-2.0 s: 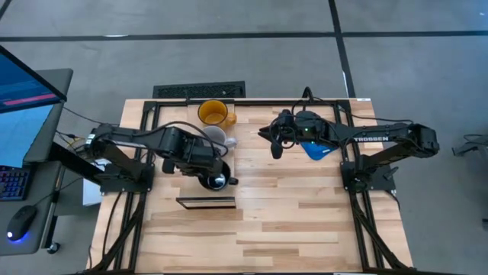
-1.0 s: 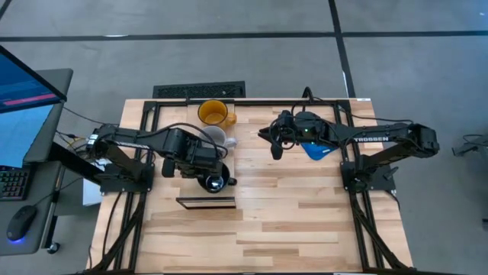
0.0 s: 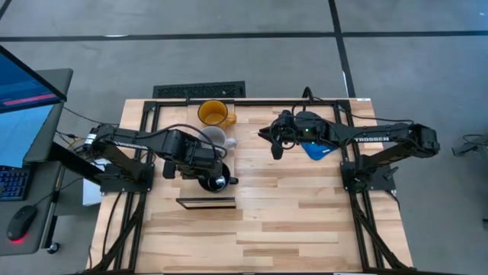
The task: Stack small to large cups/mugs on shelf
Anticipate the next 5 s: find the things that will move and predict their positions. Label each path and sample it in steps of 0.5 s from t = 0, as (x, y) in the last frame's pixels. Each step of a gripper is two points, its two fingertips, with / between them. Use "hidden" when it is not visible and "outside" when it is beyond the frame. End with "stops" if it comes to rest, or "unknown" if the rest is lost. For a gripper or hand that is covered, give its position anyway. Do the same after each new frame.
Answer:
robot's left gripper: (200, 178)/(201, 178) (199, 180)/(203, 180) (198, 180)/(205, 180) (199, 179)/(206, 179) (196, 179)/(204, 179) (194, 169)/(201, 169) (189, 133)/(195, 137) (169, 129)/(174, 136) (161, 136)/(164, 144) (164, 144)/(167, 151) (164, 148)/(167, 156)
robot's right gripper: (258, 134)/(260, 130) (258, 134)/(260, 130) (258, 134)/(260, 130) (258, 134)/(260, 130) (258, 134)/(260, 130) (258, 135)/(260, 131) (258, 137)/(259, 133) (254, 126)/(255, 123) (253, 136)/(253, 132) (250, 161)/(249, 157) (231, 174)/(231, 170)

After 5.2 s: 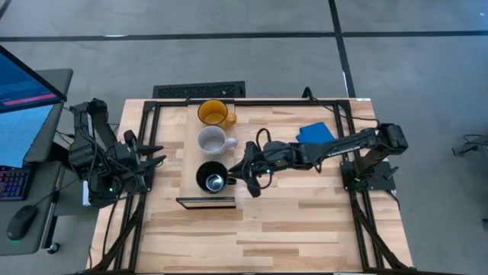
robot's left gripper: (164, 148)/(167, 156) (164, 148)/(167, 156) (165, 149)/(167, 157) (168, 153)/(170, 160) (168, 152)/(170, 158) (168, 154)/(170, 161) (169, 159)/(170, 166) (173, 174)/(174, 180) (192, 176)/(192, 184) (185, 153)/(186, 160) (182, 144)/(183, 150)
robot's right gripper: (229, 175)/(229, 171) (229, 172)/(229, 168) (247, 157)/(247, 152) (253, 149)/(253, 149) (266, 141)/(266, 140) (267, 137)/(267, 136) (267, 136)/(267, 135) (267, 134)/(267, 133) (268, 129)/(268, 128) (267, 137)/(267, 136) (267, 134)/(267, 133)

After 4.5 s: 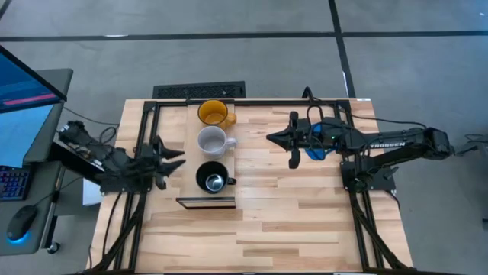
robot's left gripper: (185, 153)/(186, 160) (182, 144)/(183, 150) (182, 136)/(184, 142) (182, 135)/(185, 141) (183, 136)/(186, 141) (185, 137)/(188, 142) stops
robot's right gripper: (267, 137)/(267, 136) (267, 134)/(267, 133) (280, 122)/(280, 121) (295, 127)/(296, 127) (308, 129)/(308, 129) (316, 130)/(316, 129) (312, 132)/(312, 131) (310, 133)/(310, 133) (308, 137)/(308, 136) stops

